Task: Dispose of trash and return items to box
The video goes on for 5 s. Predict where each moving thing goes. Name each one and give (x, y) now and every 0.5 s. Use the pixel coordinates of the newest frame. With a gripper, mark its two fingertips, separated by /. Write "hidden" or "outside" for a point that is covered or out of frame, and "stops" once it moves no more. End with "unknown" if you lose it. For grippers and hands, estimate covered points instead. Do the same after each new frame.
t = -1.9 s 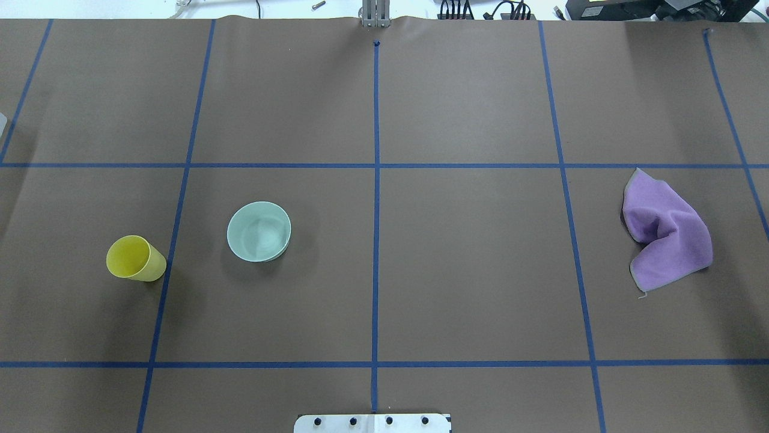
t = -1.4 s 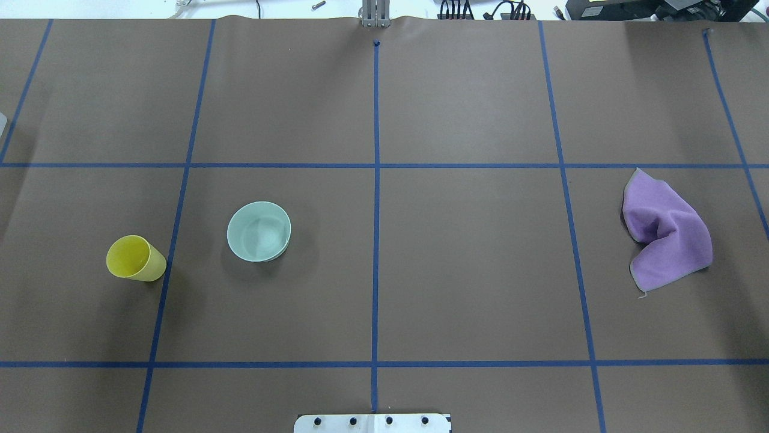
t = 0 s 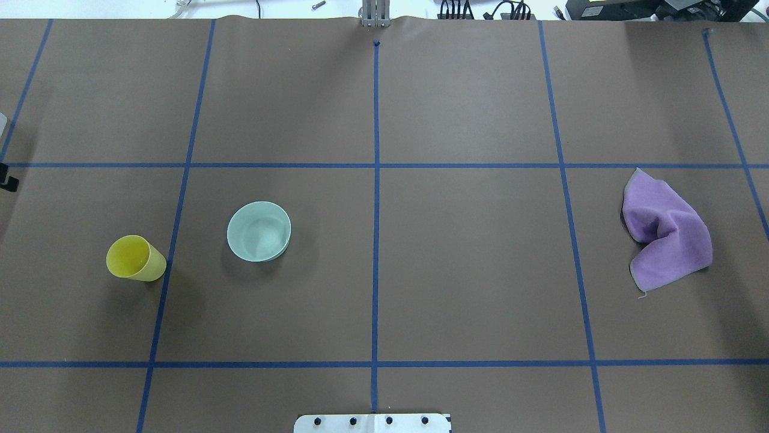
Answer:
yellow cup: (136, 259) (136, 259) (136, 258) (136, 255) (118, 230) (44, 162) hidden hidden hidden hidden hidden
robot's left gripper: (39, 263)/(86, 258) (109, 295)/(155, 289) (119, 300)/(161, 295) (139, 300)/(154, 298) (133, 278)/(133, 278) (7, 212)/(8, 212) outside outside outside outside outside
robot's right gripper: outside outside outside outside (754, 197)/outside (686, 205)/(726, 197) (649, 211)/(687, 206) (652, 217)/(671, 215) (681, 192)/(681, 192) (718, 172)/(718, 172) (698, 190)/(712, 189)

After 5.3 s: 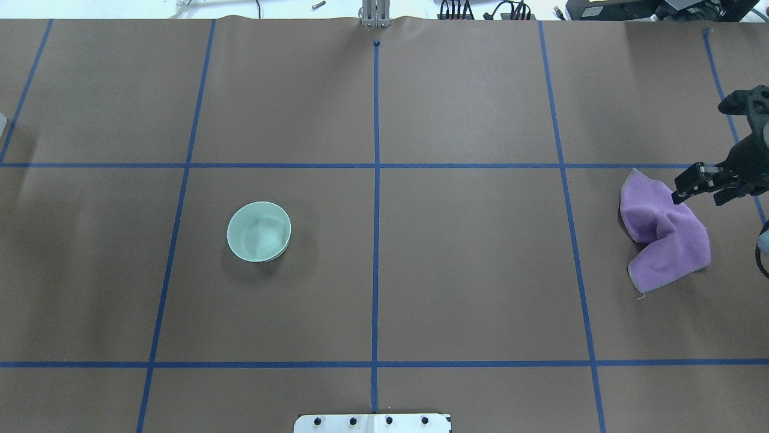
pale green bowl: (258, 232) (258, 232) (258, 232) (258, 232) (258, 232) (260, 232) (245, 203) (166, 140) hidden hidden hidden
purple cloth: (664, 231) (664, 231) (659, 229) (650, 224) hidden hidden hidden hidden hidden hidden hidden
robot's left gripper: outside outside (41, 202)/(86, 187) (170, 253)/(213, 237) (226, 279)/(269, 264) (246, 283)/(278, 273) (260, 270)/(261, 269) (150, 196)/(151, 196) outside outside outside
robot's right gripper: (677, 203)/(710, 201) (650, 218)/(690, 215) (650, 225)/(670, 224) (675, 198)/(676, 198) (765, 151)/(766, 151) outside outside outside outside outside outside

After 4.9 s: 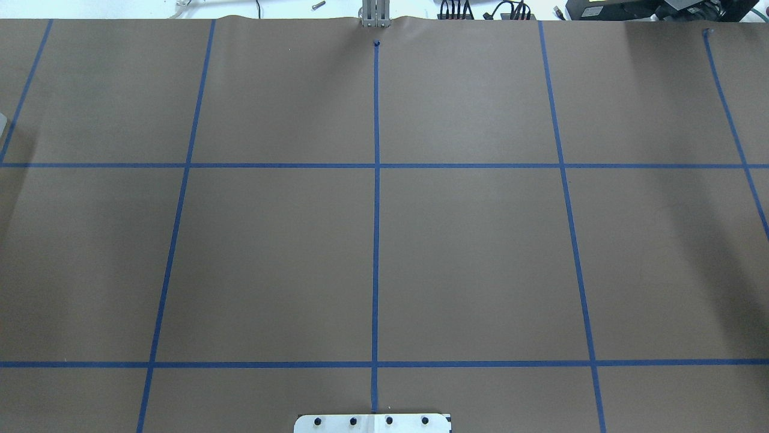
robot's left gripper: outside outside outside outside outside outside outside/(14, 212) outside/(5, 224) outside outside outside

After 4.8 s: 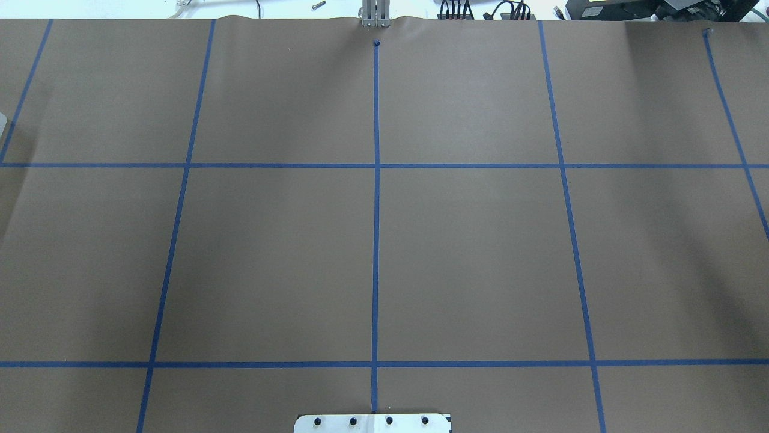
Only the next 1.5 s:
robot's right gripper: outside outside outside (768, 191)/outside

